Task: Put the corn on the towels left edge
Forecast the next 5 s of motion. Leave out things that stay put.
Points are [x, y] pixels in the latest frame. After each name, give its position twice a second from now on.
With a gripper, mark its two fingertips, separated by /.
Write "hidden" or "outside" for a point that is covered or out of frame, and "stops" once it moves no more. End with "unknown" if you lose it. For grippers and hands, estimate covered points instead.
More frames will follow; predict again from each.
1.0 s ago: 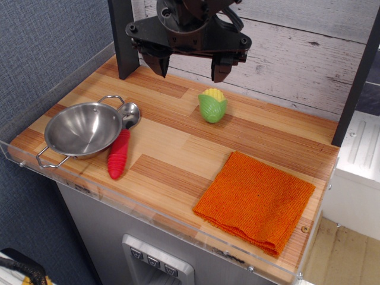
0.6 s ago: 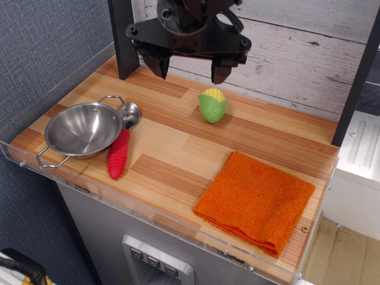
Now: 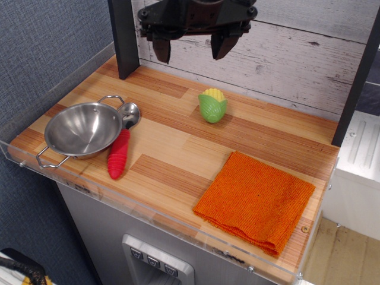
green and yellow toy corn: [213, 105] [213, 105] [213, 105] [213, 105] [211, 106] [207, 107] [207, 107] [208, 99] [205, 73] [218, 62] [248, 78]
black robot gripper: [165, 62]/[218, 59] [179, 66]/[223, 56] [176, 83]/[213, 72] [179, 99]/[212, 88] [191, 107]/[225, 97] [192, 117]/[226, 107] [194, 122]/[227, 112] [195, 116]/[225, 107] [191, 91]/[223, 81] [201, 81]/[236, 71] [227, 98]/[269, 90]

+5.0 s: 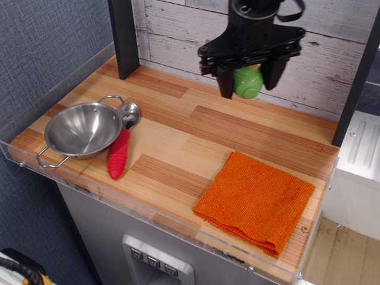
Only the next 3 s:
green and yellow toy corn: [248, 78] [241, 113] [221, 160] [229, 167] [232, 168] [230, 169] [229, 169]
black robot gripper: [227, 98]/[269, 90] [218, 132]/[263, 126] [198, 178]/[244, 173] [208, 182]/[250, 181] [213, 182]/[256, 183] [209, 176]/[254, 178] [220, 123]/[271, 125]

